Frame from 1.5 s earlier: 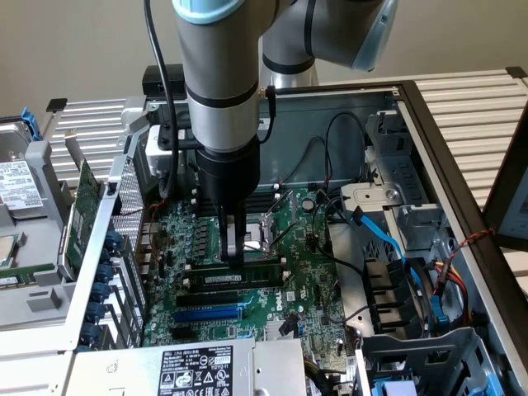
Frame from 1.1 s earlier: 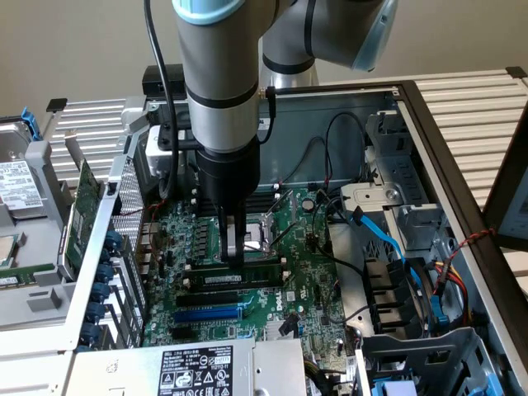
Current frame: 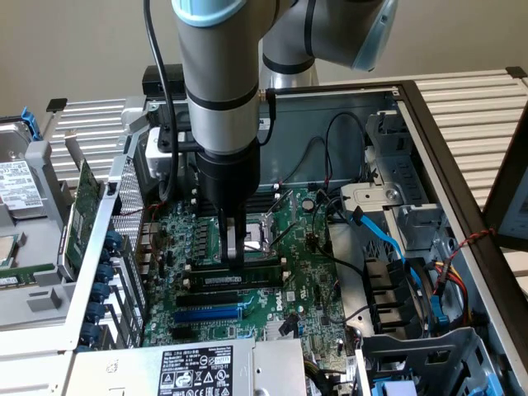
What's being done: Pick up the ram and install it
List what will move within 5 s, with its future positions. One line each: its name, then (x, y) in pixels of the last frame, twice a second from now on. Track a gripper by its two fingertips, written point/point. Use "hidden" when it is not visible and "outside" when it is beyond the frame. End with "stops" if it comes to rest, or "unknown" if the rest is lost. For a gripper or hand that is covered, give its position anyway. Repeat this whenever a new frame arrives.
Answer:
black robot gripper: (236, 270)/(236, 266) (236, 271)/(236, 267) (236, 268)/(236, 264) (235, 262)/(235, 258) (234, 255)/(234, 250) stops

